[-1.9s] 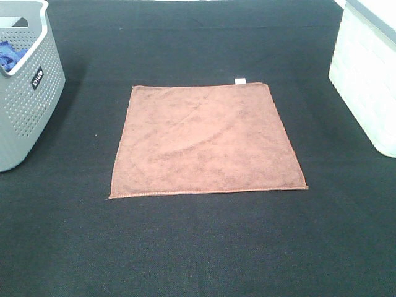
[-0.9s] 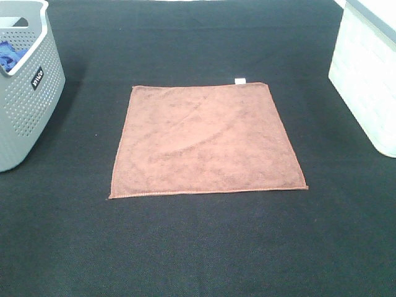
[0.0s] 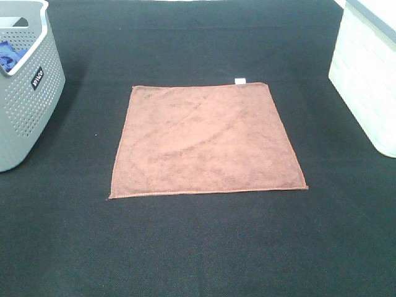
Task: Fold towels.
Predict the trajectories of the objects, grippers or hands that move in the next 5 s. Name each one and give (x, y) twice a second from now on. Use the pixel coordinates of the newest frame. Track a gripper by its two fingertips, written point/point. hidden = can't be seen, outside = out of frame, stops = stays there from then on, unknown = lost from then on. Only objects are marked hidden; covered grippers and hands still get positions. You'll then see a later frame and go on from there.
left gripper: outside outside outside outside outside (44, 143)/(32, 156) (95, 165)/(64, 183) (123, 164)/(93, 181) (130, 164)/(101, 180) (153, 163)/(128, 176) (141, 180)/(139, 183)
right gripper: outside outside outside outside outside (346, 130)/(361, 140) (299, 152)/(337, 165) (290, 156)/(324, 168) (280, 156)/(312, 166) (259, 158)/(287, 166) (272, 167)/(275, 170)

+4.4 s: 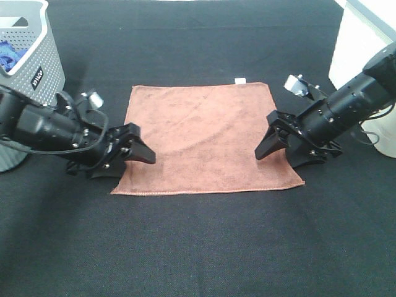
orange towel: (205, 141) (207, 141) (202, 160) (198, 174) (197, 159) (195, 144) (194, 132) (194, 135) stops
left gripper: (155, 160)/(124, 176) (144, 175)/(141, 179) (126, 203)/(123, 206) (111, 219)/(109, 222) (117, 182)/(115, 185) (124, 142)/(122, 146) (130, 108)/(126, 112) (133, 111)/(111, 119) (126, 123)/(98, 132) (123, 131)/(103, 138) (126, 134)/(119, 138)
right gripper: (257, 157)/(290, 166) (270, 163)/(275, 166) (280, 190)/(283, 193) (288, 206)/(291, 209) (283, 169)/(286, 172) (273, 137)/(277, 140) (264, 109)/(270, 113) (259, 108)/(288, 118) (259, 113)/(295, 124) stops

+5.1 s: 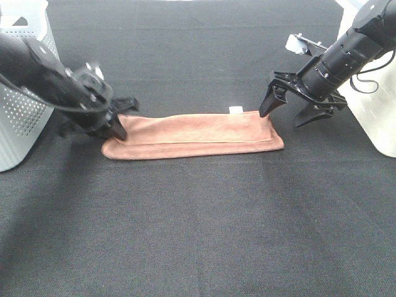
orange towel: (194, 135) (158, 126) (169, 125) (190, 132) (196, 133) stops
left gripper: (126, 135)/(124, 138) (96, 101)/(93, 104) (142, 85)/(139, 88) (199, 113)/(196, 116) (213, 109)/(208, 111) (211, 88)/(196, 93) (209, 67)/(184, 75) (156, 38)/(137, 48) (148, 45)/(130, 53) (148, 48)/(129, 56) (135, 43)/(115, 49)
right gripper: (261, 116)/(296, 126) (262, 118)/(297, 128) (262, 118)/(298, 128) (262, 118)/(297, 128) (259, 116)/(295, 127) (247, 105)/(281, 119) (236, 94)/(267, 111) (181, 93)/(214, 104) (184, 103)/(211, 118) (216, 115)/(246, 125) (237, 100)/(271, 105)

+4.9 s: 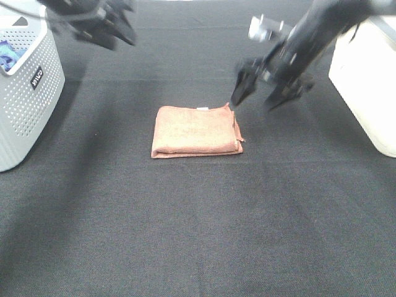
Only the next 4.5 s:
right gripper: (234, 104)/(267, 109) (258, 77)/(295, 82) outside outside outside outside outside outside outside outside

